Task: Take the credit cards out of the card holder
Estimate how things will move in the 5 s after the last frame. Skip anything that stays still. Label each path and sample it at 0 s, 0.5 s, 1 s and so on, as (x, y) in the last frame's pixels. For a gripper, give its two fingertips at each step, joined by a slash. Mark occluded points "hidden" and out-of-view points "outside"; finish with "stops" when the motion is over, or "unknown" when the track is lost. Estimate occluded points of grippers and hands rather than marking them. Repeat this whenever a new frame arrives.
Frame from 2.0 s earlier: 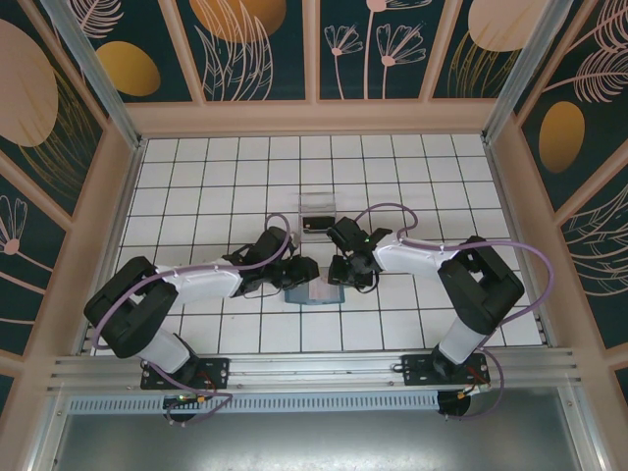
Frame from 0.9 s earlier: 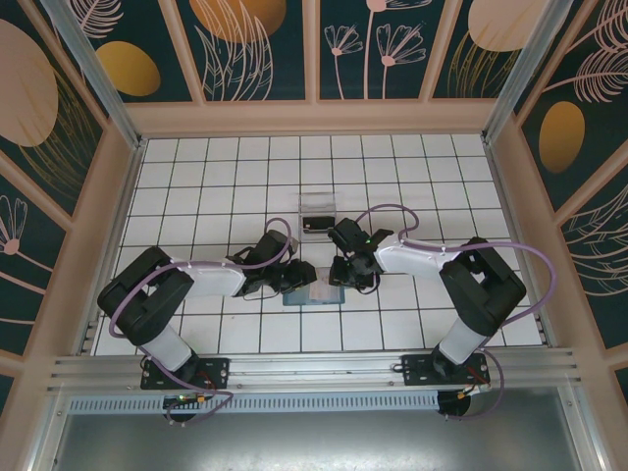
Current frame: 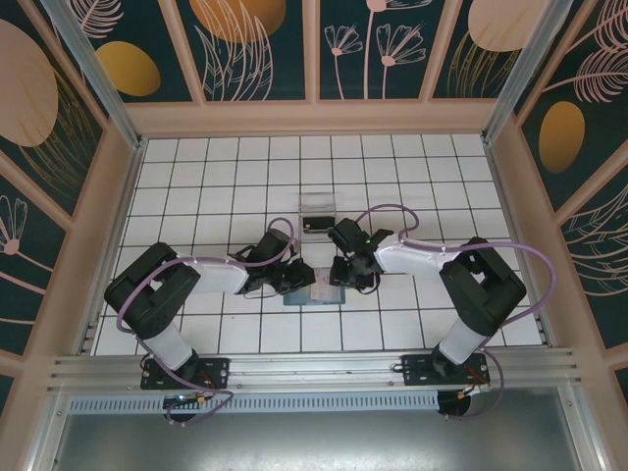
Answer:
pink patterned credit card: (321, 284) (317, 284) hidden hidden hidden (315, 193) (316, 196) stops
robot's left gripper: (312, 282)/(315, 281) (307, 283)/(309, 282) (305, 270)/(306, 270) (306, 241)/(307, 241) (307, 201)/(308, 202) (317, 194)/(317, 195) (317, 194)/(317, 195) (318, 202)/(318, 203) (317, 190)/(318, 199) (316, 176)/(318, 186) (310, 174)/(315, 182)

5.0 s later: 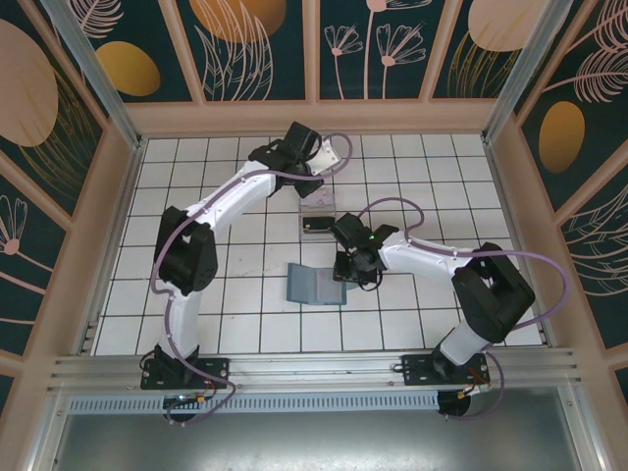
robot's left gripper: (310, 174)/(315, 182) (299, 174)/(306, 177) (309, 220)/(316, 220) (324, 253)/(334, 254) (325, 280)/(336, 280) (323, 281)/(338, 283) (324, 282)/(338, 283) (326, 282)/(336, 282) (322, 277)/(332, 278) (313, 274)/(323, 275) (298, 278)/(307, 279)
robot's right gripper: (341, 277)/(351, 279) (343, 275)/(354, 276) (353, 266)/(363, 269) (372, 262)/(382, 266) (373, 263)/(383, 266) (375, 265)/(384, 268) (375, 266)/(384, 269) (375, 266)/(384, 269) (374, 265)/(384, 269) (368, 262)/(378, 265) (357, 261)/(367, 263)

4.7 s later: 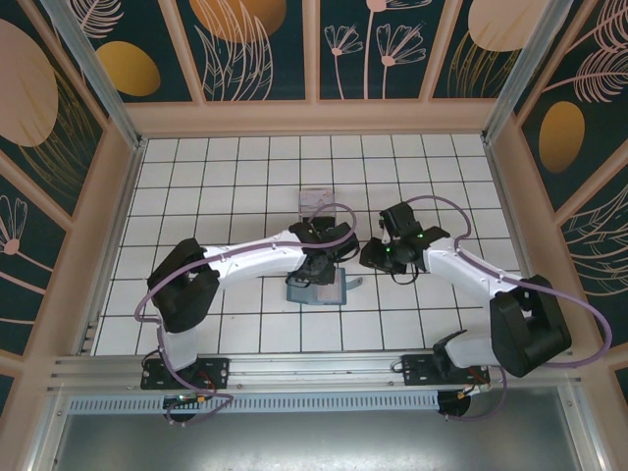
robot's left gripper: (308, 275)/(318, 276) (288, 281)/(297, 281) (300, 271)/(309, 270) (321, 277)/(325, 276) (312, 282)/(317, 281) (313, 282)/(318, 281) (314, 283)/(319, 281) (310, 282)/(315, 281) (311, 276)/(317, 274) (308, 280)/(316, 278) (312, 283)/(317, 281)
robot's right gripper: (364, 261)/(374, 264) (353, 259)/(363, 262) (341, 266)/(350, 267) (338, 275)/(346, 277) (334, 280)/(343, 282) stops

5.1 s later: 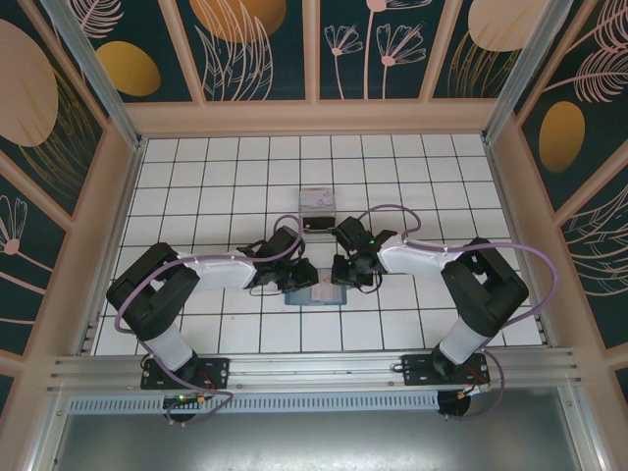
pink patterned credit card: (323, 284) (319, 284) (304, 281) hidden hidden hidden hidden (317, 198) stops
robot's left gripper: (312, 283)/(317, 281) (308, 279)/(311, 278) (299, 273)/(300, 272) (301, 254)/(302, 255) (300, 231)/(300, 232) (315, 215)/(315, 216) (322, 188)/(322, 189) (318, 198)/(318, 199) (319, 199)/(319, 200) stops
robot's right gripper: (337, 281)/(343, 282) (337, 281)/(343, 282) (337, 281)/(343, 282) (337, 282)/(343, 283) (341, 272)/(346, 273) (351, 262)/(356, 264) (356, 262)/(362, 263) stops

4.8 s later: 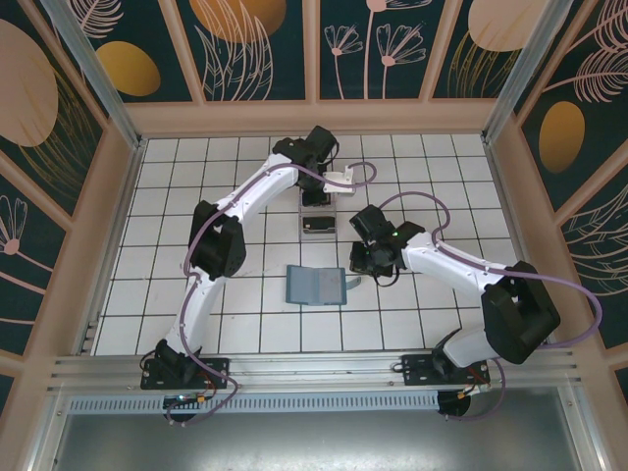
robot's left gripper: (324, 200)/(325, 200) (321, 198)/(321, 199) (322, 190)/(323, 196) (318, 185)/(321, 194) (313, 177)/(320, 205) (310, 180)/(318, 208) (306, 161)/(316, 191) (304, 153)/(319, 182) (293, 153)/(319, 168) (259, 175)/(293, 182) (275, 211)/(305, 212)
robot's right gripper: (357, 267)/(363, 268) (357, 267)/(363, 268) (357, 267)/(363, 268) (357, 267)/(363, 268) (357, 267)/(363, 269) (356, 267)/(363, 268) (356, 266)/(363, 268) (356, 266)/(363, 268) (351, 264)/(358, 265) (344, 269)/(351, 271) (345, 272)/(351, 273)

